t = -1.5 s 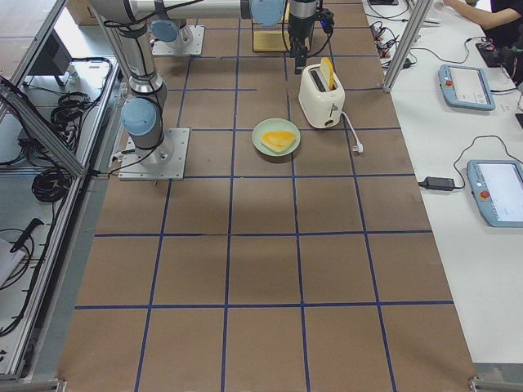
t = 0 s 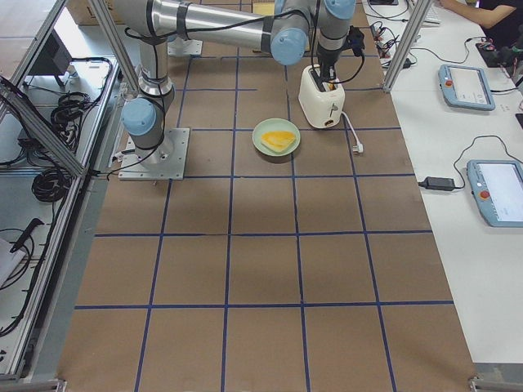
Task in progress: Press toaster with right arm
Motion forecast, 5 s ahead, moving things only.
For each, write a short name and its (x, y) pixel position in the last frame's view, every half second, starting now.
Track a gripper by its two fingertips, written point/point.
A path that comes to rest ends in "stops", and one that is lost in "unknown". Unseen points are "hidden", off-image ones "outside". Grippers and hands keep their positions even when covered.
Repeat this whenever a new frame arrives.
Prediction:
black robot gripper: (326, 82)/(326, 81) (332, 92)/(332, 91) (337, 102)/(337, 100) (338, 109)/(338, 107) (336, 112)/(336, 110) (335, 114)/(335, 113) (334, 117)/(334, 115) (334, 120)/(334, 118) (336, 111)/(336, 109) (341, 96)/(341, 94) (341, 83)/(341, 82)

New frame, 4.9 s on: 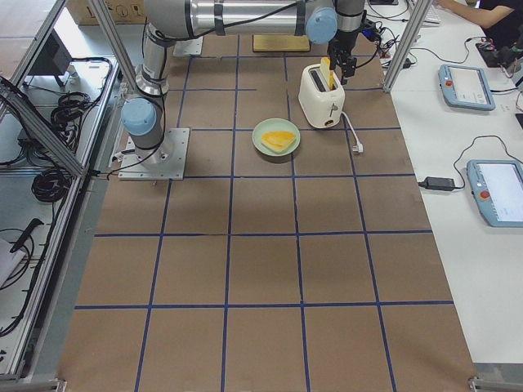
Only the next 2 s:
black robot gripper: (344, 84)/(344, 82) (324, 79)/(324, 77) (305, 74)/(305, 72) (295, 72)/(295, 70) (295, 74)/(295, 72)

